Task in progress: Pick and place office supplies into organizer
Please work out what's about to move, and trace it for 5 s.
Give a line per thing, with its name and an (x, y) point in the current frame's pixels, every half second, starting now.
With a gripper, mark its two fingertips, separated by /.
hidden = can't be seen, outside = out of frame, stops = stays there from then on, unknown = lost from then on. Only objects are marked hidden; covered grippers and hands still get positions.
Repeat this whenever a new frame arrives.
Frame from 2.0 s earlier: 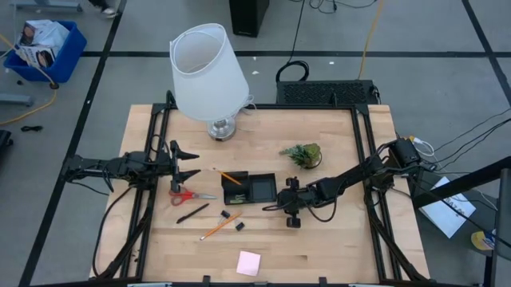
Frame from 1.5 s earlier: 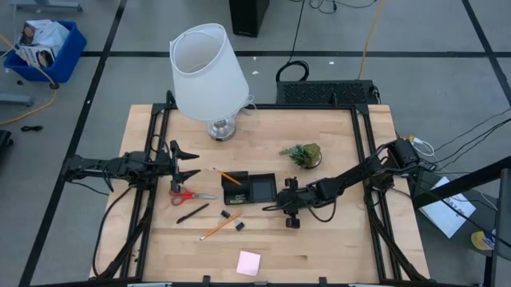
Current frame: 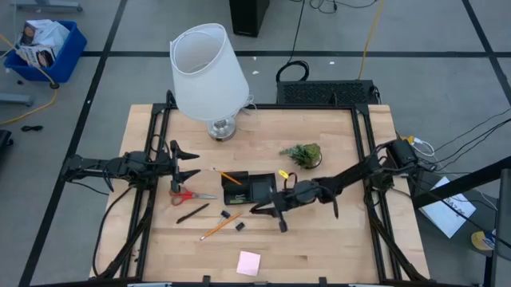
black pen: (260, 205) (254, 194) (255, 188) (248, 182) (237, 176) (233, 173) (232, 173) (231, 175) stops
robot's right gripper: (251, 212)/(251, 209) (248, 198)/(247, 196) (247, 189)/(247, 186) (241, 185)/(241, 183) (227, 176)/(227, 173) (222, 169)/(223, 167) (222, 170)/(222, 167) (222, 172)/(222, 169) (222, 173)/(222, 170) (222, 176)/(222, 167) (224, 196)/(222, 187)

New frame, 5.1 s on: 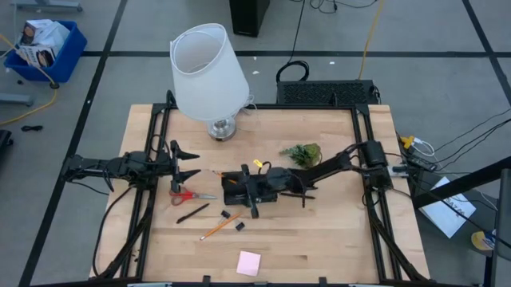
robot's right gripper: (226, 201)/(224, 192) (251, 203)/(250, 194) (275, 199)/(275, 190) (285, 194)/(286, 186) (285, 197)/(287, 189) (284, 201)/(285, 193) (284, 200)/(285, 192) (284, 200)/(285, 192) (285, 199)/(287, 191) (284, 196)/(285, 192) (283, 193)/(284, 191)

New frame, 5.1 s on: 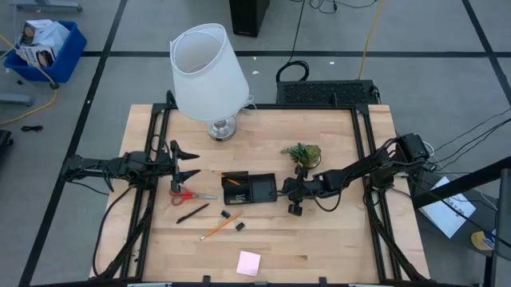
black pen: (294, 195) (293, 195) (287, 192) (280, 190) (273, 187) (262, 181) (249, 177) (234, 175) stops
robot's right gripper: (283, 193)/(283, 191) (281, 192)/(281, 191) (285, 194)/(285, 192) (282, 187)/(282, 186) (265, 183)/(265, 181) (255, 178)/(255, 176) (235, 180)/(235, 178) (225, 172)/(225, 170) stops

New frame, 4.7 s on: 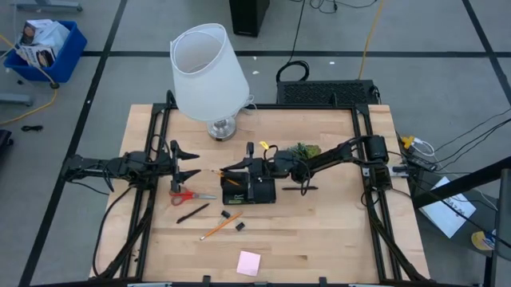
robot's right gripper: (224, 170)/(224, 167) (224, 170)/(224, 168) (224, 173)/(224, 167) (227, 183)/(226, 177) (265, 187)/(265, 183) (299, 188)/(299, 184) (309, 191)/(309, 188) (310, 190)/(311, 184) (310, 192)/(311, 186) (310, 189)/(310, 188) (303, 190)/(303, 189)

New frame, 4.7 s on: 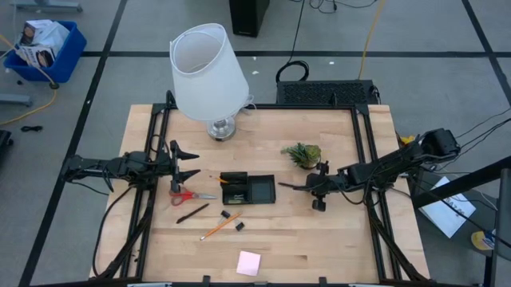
black pen: (295, 187) (292, 184) (289, 182) (282, 184) (278, 188) (277, 187) (276, 186) (275, 185) stops
robot's left gripper: (200, 157)/(201, 170) (200, 157)/(201, 170) (200, 157)/(201, 170) (200, 157)/(201, 170) (199, 155)/(200, 168) (192, 139)/(194, 150) (205, 146)/(206, 157) (229, 160)/(229, 173) (253, 167)/(253, 181) (264, 169)/(265, 183) (268, 170)/(269, 184)
robot's right gripper: (306, 190)/(306, 189) (300, 186)/(301, 185) (296, 185)/(296, 183) (286, 187)/(286, 185) (284, 192)/(284, 190) (283, 191)/(283, 189) (283, 190)/(283, 188) stops

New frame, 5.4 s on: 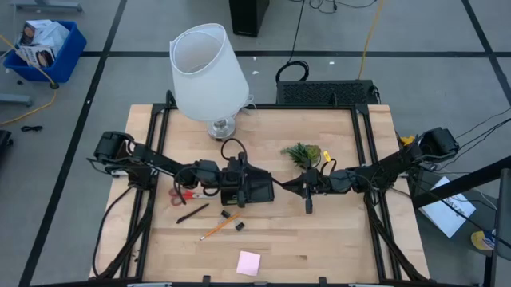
black pen: (275, 181) (275, 183) (271, 190) (263, 190) stops
robot's left gripper: (268, 173)/(269, 183) (268, 177)/(268, 179) (268, 179)/(268, 181) (268, 184)/(268, 186) (268, 185)/(268, 187) (267, 184)/(267, 186) (267, 184)/(267, 187) (267, 183)/(267, 186) (267, 183)/(267, 186) (267, 183)/(267, 186) (258, 182)/(257, 184)
robot's right gripper: (282, 186)/(282, 184) (282, 187)/(282, 186) (283, 189)/(283, 185) (289, 201)/(288, 197) (298, 207)/(298, 205) (318, 217)/(317, 209) (335, 204)/(333, 198) (334, 200)/(333, 196) (331, 200)/(331, 199) (314, 203)/(314, 201) (289, 208)/(289, 206)

